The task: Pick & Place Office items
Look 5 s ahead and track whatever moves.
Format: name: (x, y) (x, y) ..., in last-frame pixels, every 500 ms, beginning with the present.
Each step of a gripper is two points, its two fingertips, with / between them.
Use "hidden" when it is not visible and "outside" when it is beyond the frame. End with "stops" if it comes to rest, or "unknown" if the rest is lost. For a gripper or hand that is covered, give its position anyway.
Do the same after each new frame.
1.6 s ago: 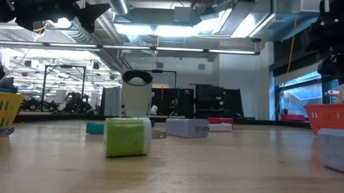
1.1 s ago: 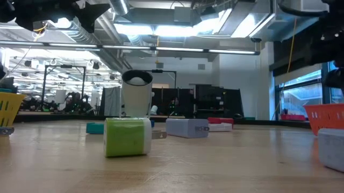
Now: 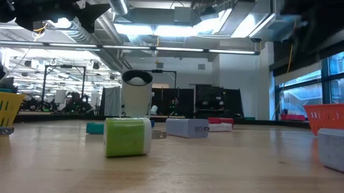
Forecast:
red rectangular charger: (220, 123) (220, 123) (220, 123) (220, 123) (220, 123) (220, 123) (220, 123) (220, 123) (220, 123) (220, 123) (213, 107)
robot's left gripper: (110, 6)/outside (110, 7)/outside (121, 16)/(114, 3) (131, 26)/(127, 15) (129, 38)/(128, 28) (129, 38)/(128, 28) (129, 41)/(127, 30) stops
robot's right gripper: (304, 55)/(294, 64) (276, 12)/(271, 24) (265, 6)/(260, 18) (245, 28)/(242, 37) (229, 51)/(228, 59) (223, 78)/(223, 81) (222, 102)/(222, 101) (220, 118)/(217, 115) (223, 120)/(219, 117) (226, 130)/(221, 127) (219, 121)/(216, 121)

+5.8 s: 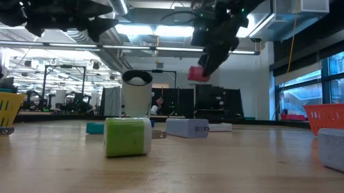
red rectangular charger: (199, 74) (227, 60) (254, 46) (278, 54) (316, 73) (339, 81) (342, 100) hidden hidden hidden hidden
robot's left gripper: (118, 22)/(113, 10) (115, 21)/(109, 10) (115, 21)/(109, 9) (115, 21)/(109, 9) (115, 26)/(111, 15) stops
robot's right gripper: (203, 77)/(200, 81) (241, 59)/(237, 66) (262, 32)/(259, 41) (281, 56)/(275, 67) (330, 72)/(321, 85) outside outside outside outside outside outside

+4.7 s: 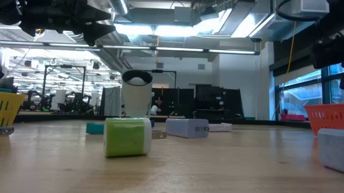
robot's left gripper: (115, 28)/(111, 17) (115, 28)/(111, 17) (115, 28)/(111, 17) (116, 29)/(111, 17) (120, 26)/(116, 13) (121, 35)/(121, 25) (123, 40)/(123, 31) (128, 56)/(128, 49) (125, 67)/(124, 59) (131, 77)/(128, 76) (137, 94)/(129, 96)
robot's right gripper: outside outside outside (329, 60)/(322, 67) (278, 10)/(275, 14) outside/(266, 1) (253, 11)/(251, 16) (230, 44)/(230, 45) (224, 45)/(225, 49) (224, 47)/(227, 54) (224, 51)/(228, 58)

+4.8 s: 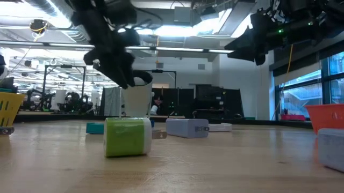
blue charger: (146, 124) (146, 124) (146, 124) (146, 124) (146, 124) (146, 124) (144, 124) (162, 77) (136, 43) (99, 13) hidden
robot's left gripper: (133, 86)/(126, 87) (139, 108)/(128, 111) (145, 116)/(133, 120) (146, 120)/(134, 125) (147, 125)/(135, 129) (143, 129)/(132, 133) (144, 125)/(138, 127) (163, 87)/(162, 84) (145, 31)/(145, 25) (104, 11)/(101, 2) outside

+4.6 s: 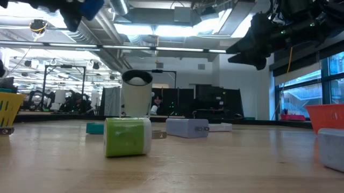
robot's left gripper: (99, 10)/outside outside outside outside outside outside outside outside (102, 25)/(102, 18) (110, 58)/(110, 47) (110, 86)/(105, 75)
robot's right gripper: (225, 53)/(228, 61) (225, 51)/(228, 61) (225, 51)/(228, 61) (226, 53)/(228, 62) (226, 53)/(228, 62) (227, 57)/(229, 65) (227, 57)/(229, 65) (228, 59)/(230, 66) (225, 39)/(225, 50) (244, 27)/(242, 38) (248, 30)/(247, 41)

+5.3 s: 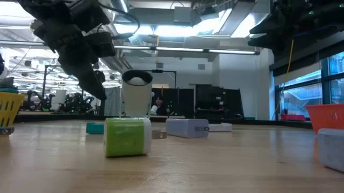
teal charger: (97, 128) (97, 128) (97, 128) (97, 128) (98, 128) (105, 119) (132, 75) (110, 31) (60, 3) (34, 6) (1, 26)
robot's left gripper: (105, 99)/(99, 88) (110, 108)/(103, 105) (107, 114)/(98, 112) (104, 127)/(95, 128) (108, 129)/(102, 132) (107, 130)/(103, 131) (131, 104)/(129, 104) (107, 37)/(108, 30) (66, 14)/outside (39, 18)/outside outside

